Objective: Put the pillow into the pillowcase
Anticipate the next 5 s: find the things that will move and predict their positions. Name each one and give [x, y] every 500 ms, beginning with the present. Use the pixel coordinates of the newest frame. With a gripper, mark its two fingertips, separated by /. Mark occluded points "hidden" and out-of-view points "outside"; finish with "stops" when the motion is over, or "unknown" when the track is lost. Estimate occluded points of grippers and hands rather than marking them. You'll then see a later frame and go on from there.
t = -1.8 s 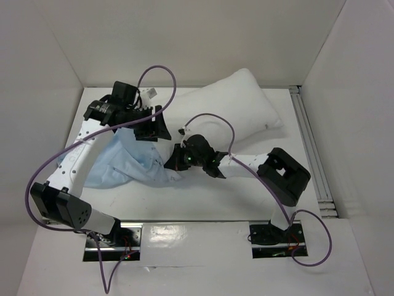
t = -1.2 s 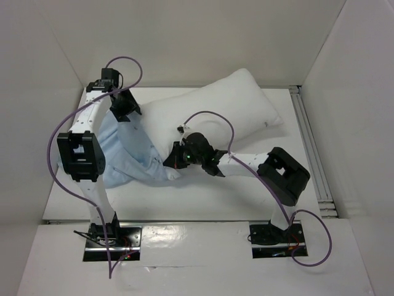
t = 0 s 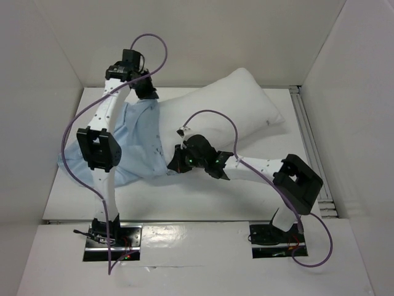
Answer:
white pillow: [211, 116] [223, 126] [224, 128] [225, 129] [225, 129] [225, 129] [223, 126] [218, 118] [215, 111] [210, 108] [204, 110]
light blue pillowcase: [121, 146] [126, 144] [125, 142] [125, 140] [123, 139] [123, 139] [122, 138] [119, 138] [118, 138] [115, 139] [111, 139]
robot's left gripper: [158, 97]/[158, 97] [188, 102]/[188, 102] [177, 108]/[187, 107] [143, 123]/[152, 121] [150, 175]/[163, 172] [154, 169]/[155, 168] [156, 169]/[156, 169] [161, 159]/[161, 159] [159, 165]/[159, 165] [166, 152]/[166, 152] [170, 147]/[170, 147]
robot's right gripper: [168, 166]/[168, 166] [164, 170]/[164, 170] [171, 153]/[190, 145] [190, 155]/[210, 144] [191, 156]/[210, 145] [188, 161]/[206, 149] [187, 156]/[188, 155] [187, 136]/[187, 136] [192, 130]/[192, 130] [182, 115]/[182, 115] [166, 150]/[166, 150]

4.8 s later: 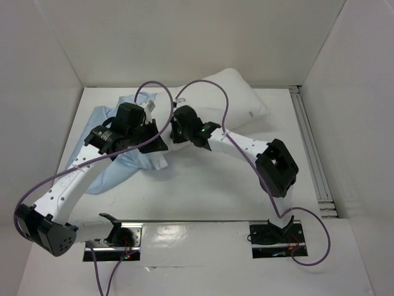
white pillow: [204, 107] [203, 114] [203, 114] [203, 114] [208, 107] [207, 111] [207, 113] [207, 113] [207, 113] [209, 116] [216, 141]
light blue pillowcase: [113, 140] [108, 138] [105, 139] [107, 138] [115, 140] [115, 147] [115, 150] [114, 149] [114, 148] [120, 147] [124, 147]
robot's left gripper: [167, 148]/[167, 148] [158, 141]/[161, 140] [131, 161]/[145, 156] [142, 145]/[142, 145] [167, 126]/[167, 126] [157, 141]/[172, 138] [148, 112]/[162, 107] [155, 109]/[157, 109] [156, 107]/[156, 107] [166, 97]/[166, 97] [182, 95]/[182, 95]
robot's right gripper: [172, 136]/[172, 136] [170, 138]/[170, 138] [171, 139]/[171, 139] [171, 137]/[171, 137] [175, 120]/[175, 120] [174, 147]/[174, 147] [175, 148]/[175, 148] [175, 148]/[175, 148] [175, 148]/[175, 148] [181, 146]/[181, 146] [171, 163]/[171, 163]

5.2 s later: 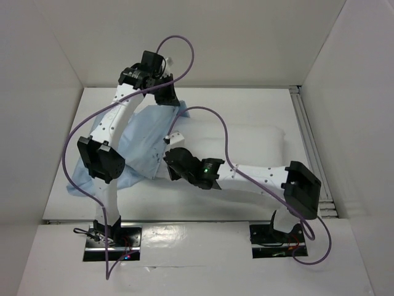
white pillow: [219, 155] [221, 154] [223, 154] [223, 154] [223, 155] [224, 155] [224, 154] [219, 128] [214, 130] [210, 134] [204, 134]
light blue pillowcase: [125, 147] [128, 145] [130, 143] [129, 143] [130, 141] [131, 138] [131, 138] [131, 133] [125, 139] [120, 145] [120, 149]
robot's left gripper: [179, 105]/[179, 105] [168, 103]/[181, 101] [131, 107]/[149, 104] [135, 191]/[152, 184] [143, 184]/[159, 178] [151, 172]/[152, 172] [150, 168]/[150, 168] [161, 152]/[161, 152] [174, 131]/[174, 131] [167, 164]/[167, 164] [183, 130]/[183, 130]
robot's right gripper: [169, 166]/[170, 166] [184, 145]/[206, 139] [188, 151]/[211, 143] [181, 160]/[202, 149] [181, 163]/[201, 151] [187, 164]/[207, 152] [205, 164]/[225, 152] [211, 140]/[211, 140] [204, 125]/[204, 125] [197, 152]/[197, 152] [189, 130]/[189, 130]

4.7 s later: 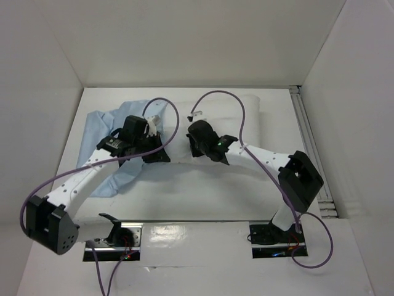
white pillow: [208, 132] [202, 135] [200, 137] [199, 138] [209, 145] [222, 165] [225, 169] [225, 168] [223, 134] [217, 151] [215, 140]
light blue pillowcase: [120, 145] [121, 151] [127, 160] [123, 160] [128, 158] [158, 129] [168, 122] [169, 122] [162, 144] [150, 161] [170, 119]
robot's left gripper: [170, 160]/[170, 160] [180, 147]/[180, 147] [171, 122]/[179, 122] [154, 116]/[168, 114] [168, 112]/[168, 112] [215, 114]/[215, 114] [215, 111]/[215, 111] [216, 118]/[216, 118] [226, 121]/[226, 121] [221, 120]/[221, 120] [226, 106]/[226, 106]
robot's right gripper: [193, 148]/[193, 148] [188, 148]/[188, 148] [190, 162]/[190, 162] [191, 164]/[191, 164] [193, 164]/[193, 164] [193, 169]/[193, 169] [224, 152]/[246, 157] [242, 176]/[257, 185] [249, 127]/[249, 127] [228, 137]/[228, 137] [229, 139]/[229, 139]

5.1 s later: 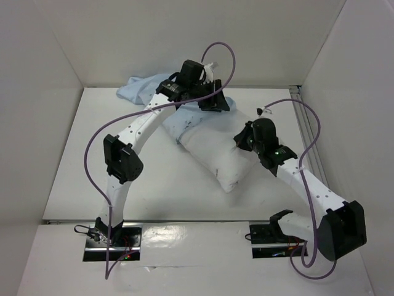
white pillow: [214, 136] [222, 136] [222, 136] [222, 136] [222, 134] [222, 128] [225, 130] [228, 134] [229, 136] [222, 132] [216, 137]
light blue pillowcase: [177, 104] [180, 104] [180, 102] [180, 102] [178, 103] [171, 105] [169, 113] [167, 122] [165, 126] [162, 114] [160, 125]
robot's left gripper: [221, 111]/[230, 109] [166, 143]/[183, 144] [168, 154]/[186, 154] [175, 147]/[192, 149] [183, 144]/[184, 144] [208, 139]/[208, 139] [220, 118]/[220, 118] [215, 115]/[215, 115] [215, 114]/[215, 114] [232, 117]/[232, 117] [218, 113]/[218, 113]
robot's right gripper: [236, 138]/[236, 138] [251, 133]/[251, 133] [251, 132]/[251, 132] [251, 131]/[251, 131] [251, 131]/[251, 131] [248, 125]/[248, 125] [242, 113]/[261, 120] [268, 131]/[290, 141] [267, 151]/[274, 154] [236, 131]/[236, 131] [252, 132]/[252, 132]

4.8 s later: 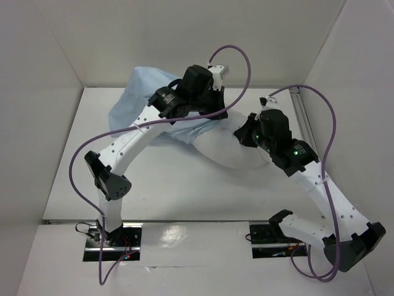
white pillow: [219, 131] [213, 146] [212, 152] [213, 155] [213, 157] [212, 154] [209, 143] [210, 148] [209, 151] [208, 151] [190, 160]
light blue pillowcase: [163, 110] [157, 147] [149, 147] [151, 142] [156, 137] [158, 136] [162, 133] [163, 147] [167, 151] [166, 153] [148, 155]
robot's left gripper: [228, 116]/[228, 116] [209, 110]/[209, 110] [204, 104]/[207, 104] [181, 87]/[195, 89] [187, 135]/[201, 140] [185, 140]/[197, 144] [220, 133]/[220, 133] [239, 142]/[241, 142] [211, 103]/[215, 103] [213, 115]/[224, 115] [219, 112]/[219, 112]
robot's right gripper: [237, 132]/[237, 132] [266, 127]/[266, 127] [251, 127]/[251, 127] [262, 112]/[282, 121] [269, 135]/[287, 146] [259, 152]/[277, 162] [250, 149]/[250, 149] [250, 142]/[250, 142] [249, 135]/[265, 142] [251, 124]/[267, 132] [230, 141]/[230, 141]

